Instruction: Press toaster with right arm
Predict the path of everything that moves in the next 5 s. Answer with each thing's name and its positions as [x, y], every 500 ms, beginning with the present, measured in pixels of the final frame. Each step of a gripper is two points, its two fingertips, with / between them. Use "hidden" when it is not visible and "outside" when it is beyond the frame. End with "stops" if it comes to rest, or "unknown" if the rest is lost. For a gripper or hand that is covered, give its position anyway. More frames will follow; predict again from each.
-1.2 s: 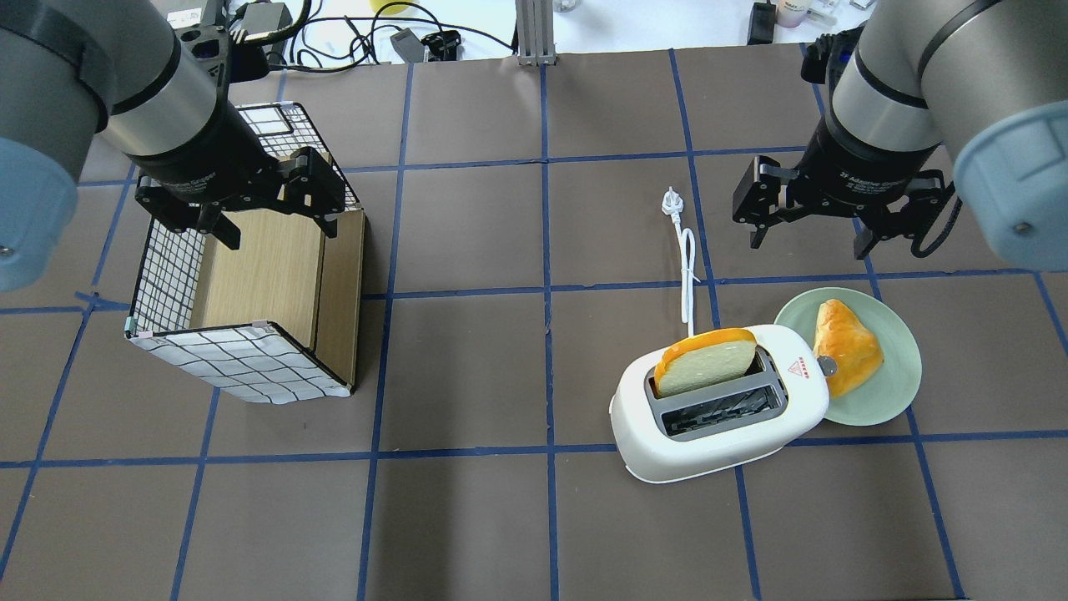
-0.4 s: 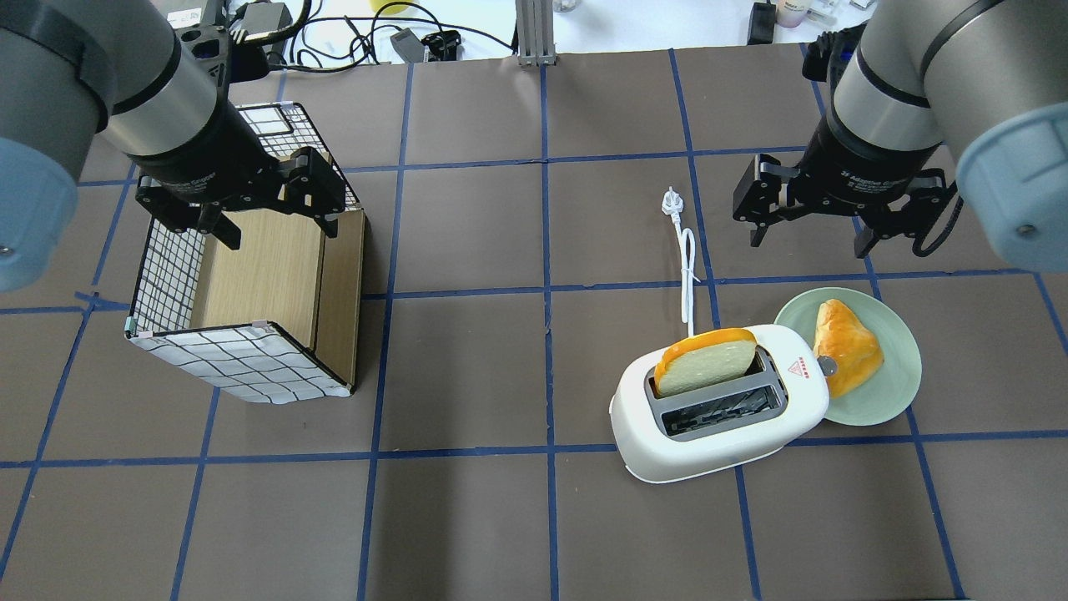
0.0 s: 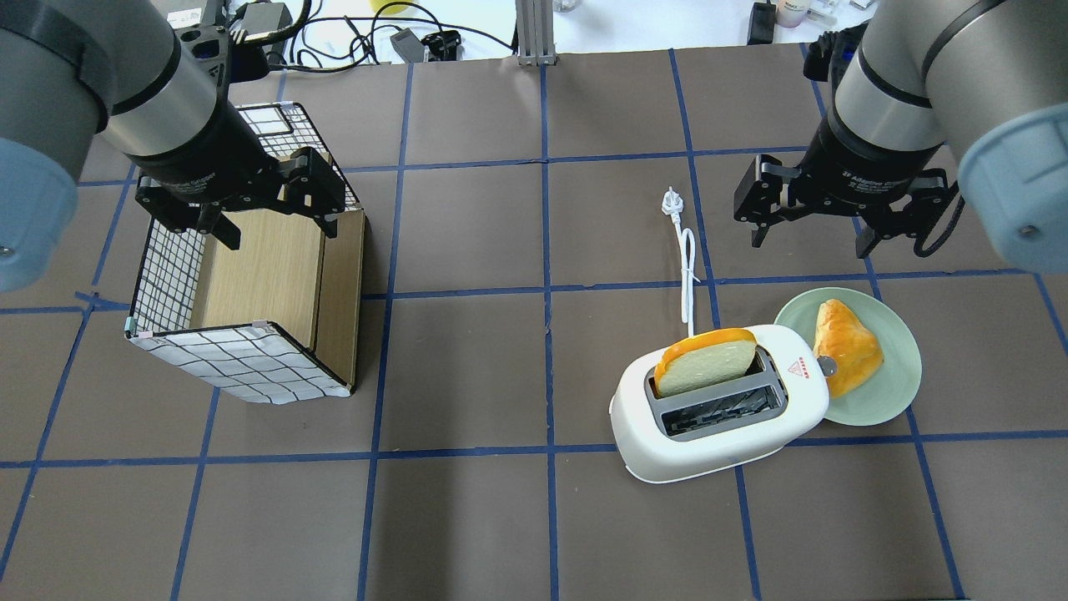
robot's right gripper: [760, 238]/[855, 249] [761, 238]/[856, 249] [763, 237]/[858, 248] [783, 234]/[870, 243] [856, 244]/[896, 245] [917, 261]/[918, 261] [886, 300]/[887, 300] [870, 342]/[870, 342] [849, 359]/[849, 359] [836, 370]/[836, 370] [831, 371]/[831, 371]

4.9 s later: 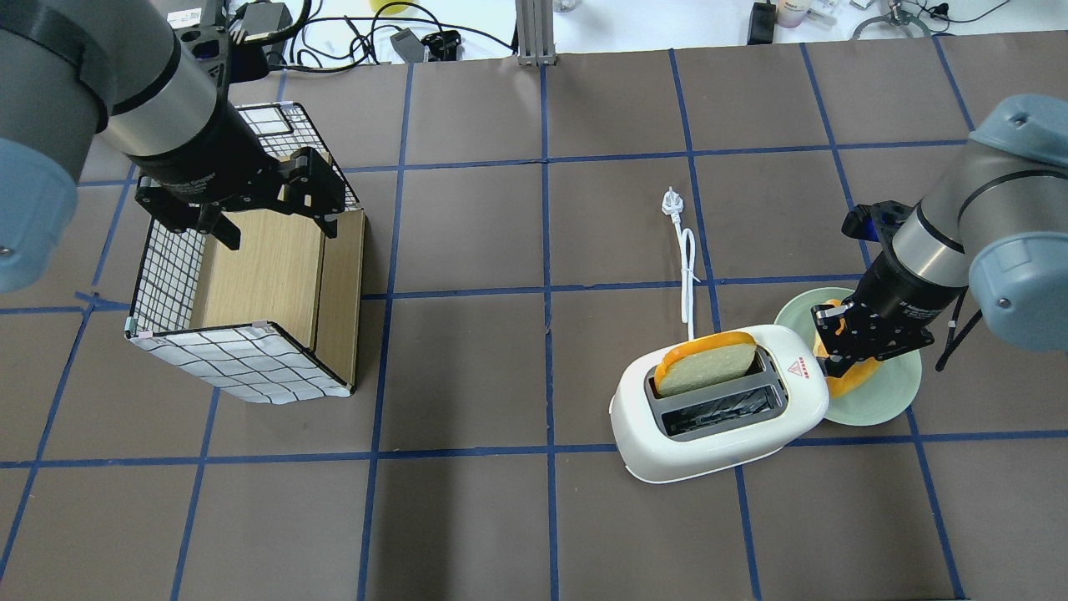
robot's right gripper: [831, 370]/[831, 371] [829, 370]/[829, 370] [825, 370]/[825, 370] [823, 372]/[823, 372] [821, 372]/[821, 372] [820, 373]/[821, 373] [836, 350]/[838, 350] [854, 292]/[917, 298] [883, 245]/[975, 254] [849, 230]/[943, 242] [767, 237]/[860, 247]

